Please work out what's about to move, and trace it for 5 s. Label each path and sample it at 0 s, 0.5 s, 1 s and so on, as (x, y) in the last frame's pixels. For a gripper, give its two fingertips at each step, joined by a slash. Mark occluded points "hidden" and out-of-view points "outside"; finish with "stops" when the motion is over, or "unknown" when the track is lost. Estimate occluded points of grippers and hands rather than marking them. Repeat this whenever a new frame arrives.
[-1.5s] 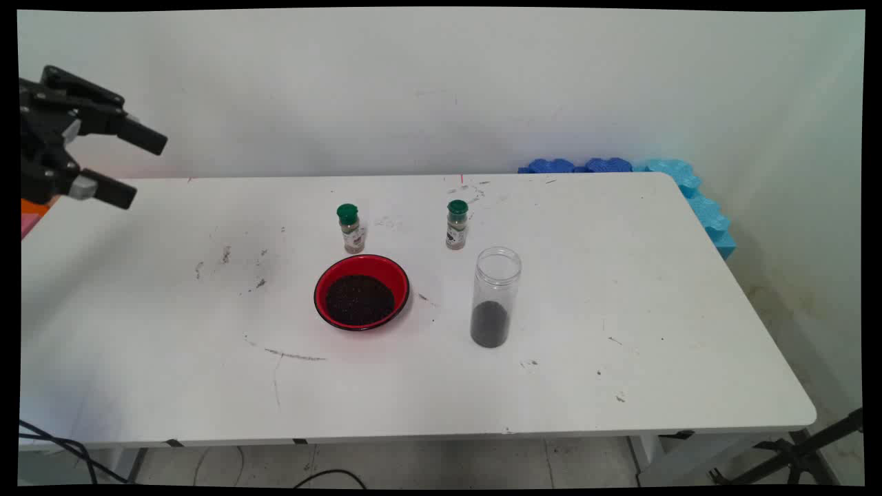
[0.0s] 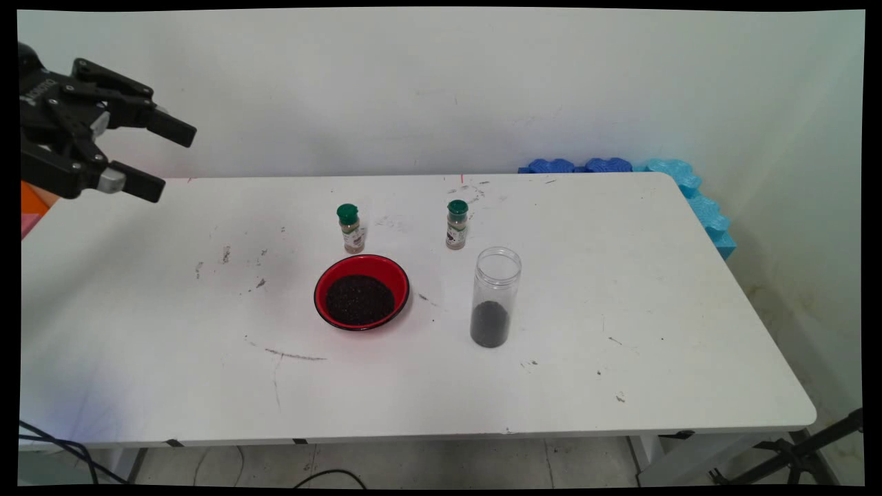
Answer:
black two-finger gripper: (192, 138)/(160, 192) (192, 138)/(161, 192) (193, 139)/(162, 193) (192, 143)/(161, 197) (192, 150)/(160, 204) (199, 157)/(168, 210) (232, 173)/(210, 227) (280, 197)/(268, 250) (339, 224)/(335, 276) (397, 252)/(402, 301) (436, 264)/(443, 314)

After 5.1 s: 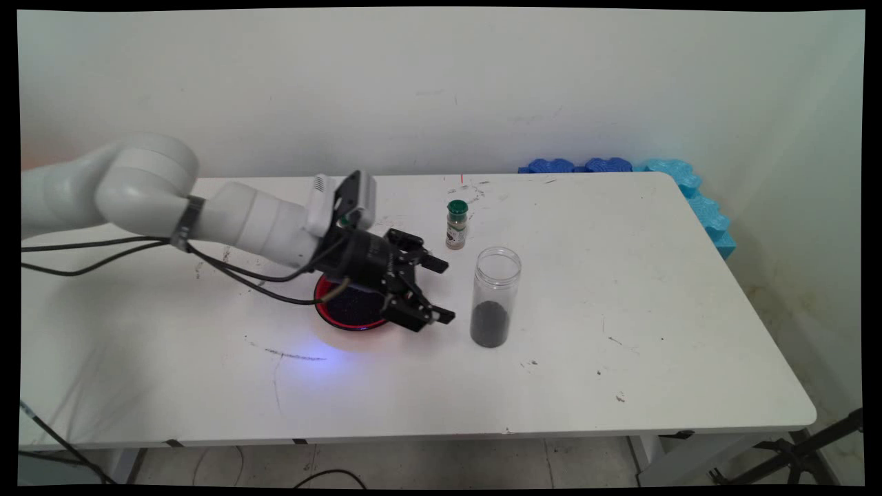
clear plastic jar: (493, 298) (494, 298) (495, 298) (492, 295) (481, 286) (470, 278) (440, 265) (384, 249) (332, 242) (300, 244) (286, 253)
black two-finger gripper: (446, 267)/(453, 317) (466, 268)/(473, 317) (485, 268)/(492, 318) (495, 266)/(502, 314) (488, 257)/(494, 301) (480, 249)/(487, 288) (452, 234)/(459, 270) (396, 218)/(402, 253) (348, 212)/(350, 245) (318, 213)/(317, 246) (307, 221)/(303, 253)

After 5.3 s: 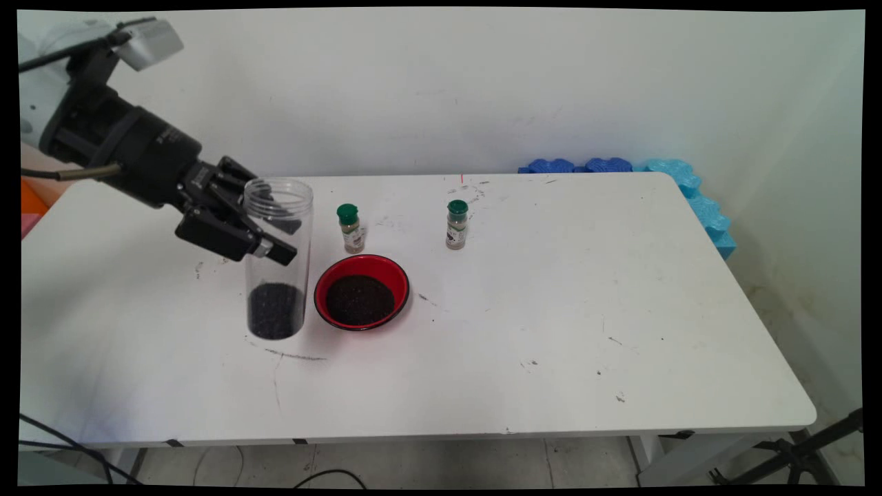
clear plastic jar: (277, 259) (284, 282) (293, 302) (313, 305) (329, 310) (344, 305) (361, 287) (376, 270) (388, 257) (396, 248) (402, 242)
black two-finger gripper: (299, 226)/(294, 258) (308, 250)/(303, 270) (316, 274)/(314, 280) (317, 290)/(334, 274) (320, 300)/(344, 269) (321, 303)/(354, 264) (337, 295)/(364, 251) (352, 284)/(374, 239) (365, 276)/(382, 229) (376, 273)/(385, 224) (383, 269)/(390, 223)

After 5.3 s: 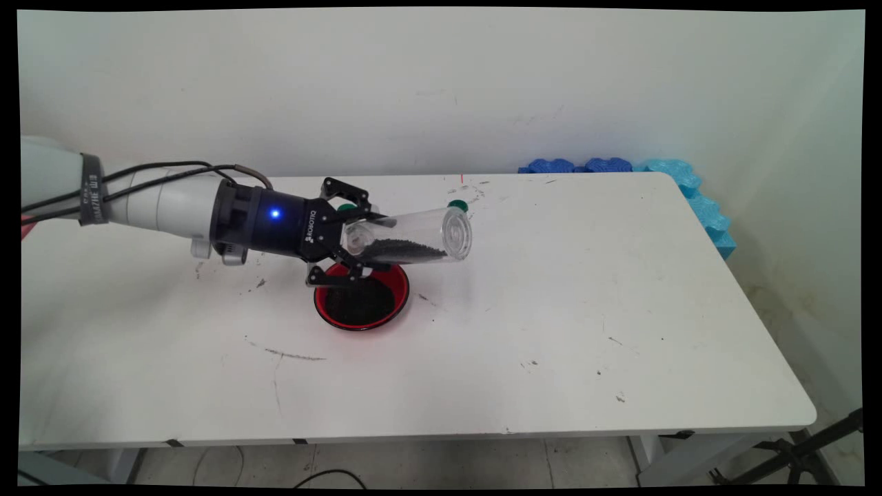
clear plastic jar: (407, 238) (413, 221) (417, 206) (417, 193) (415, 182) (412, 173) (412, 173) (412, 174) (411, 204) stops
black two-finger gripper: (387, 266)/(394, 222) (397, 253)/(399, 210) (403, 240)/(402, 198) (405, 228)/(402, 188) (406, 220)/(401, 181) (405, 215)/(399, 175) (404, 213)/(398, 173) (402, 212)/(397, 171) (395, 226)/(400, 178) (400, 212)/(407, 172) (404, 198)/(413, 166)

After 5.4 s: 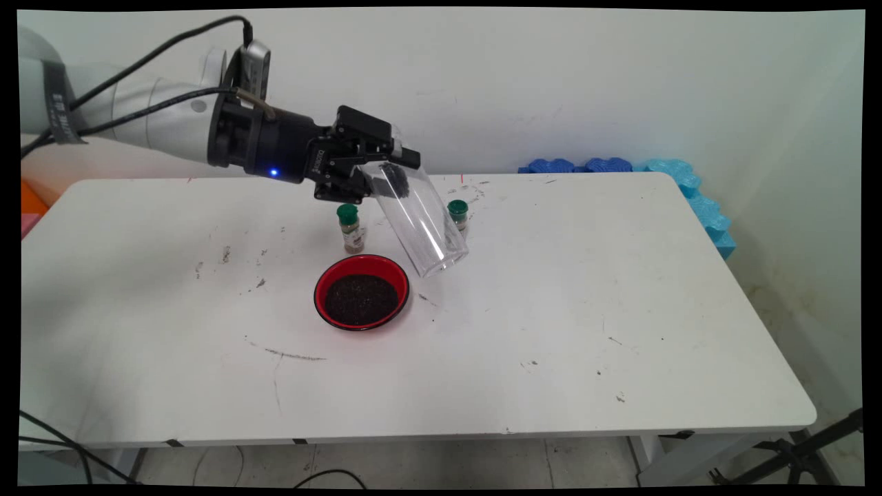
clear plastic jar: (415, 211) (412, 205) (405, 213) (400, 215) (398, 214) (397, 212) (401, 214) (412, 225) (429, 251) (446, 284) (452, 307)
black two-finger gripper: (408, 187)/(419, 161) (412, 182)/(427, 172) (415, 179)/(423, 192) (413, 181)/(418, 208) (411, 181)/(415, 215) (410, 179)/(413, 219) (413, 179)/(417, 222) (425, 190)/(430, 233) (441, 217)/(448, 259) (457, 253)/(465, 291) (463, 278)/(471, 315)

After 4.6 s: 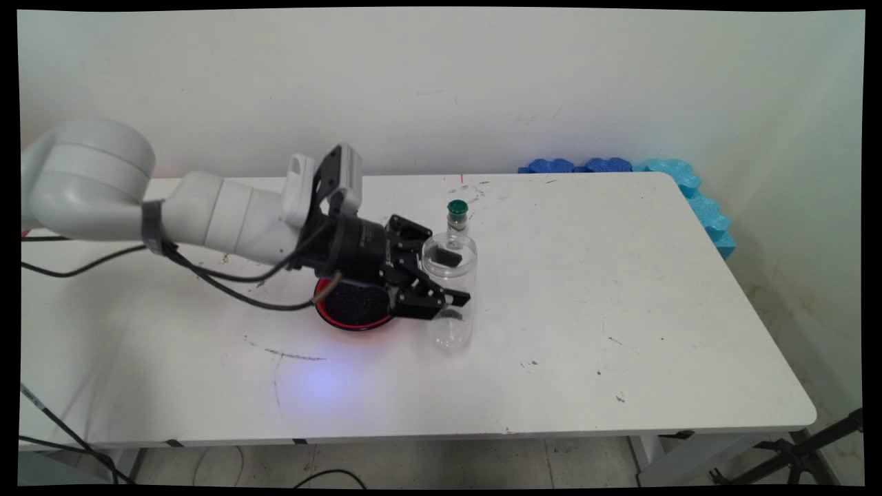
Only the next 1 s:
clear plastic jar: (449, 291) (452, 311) (452, 322)
black two-finger gripper: (460, 260)/(469, 298) (463, 282)/(471, 319) (463, 293)/(473, 329)

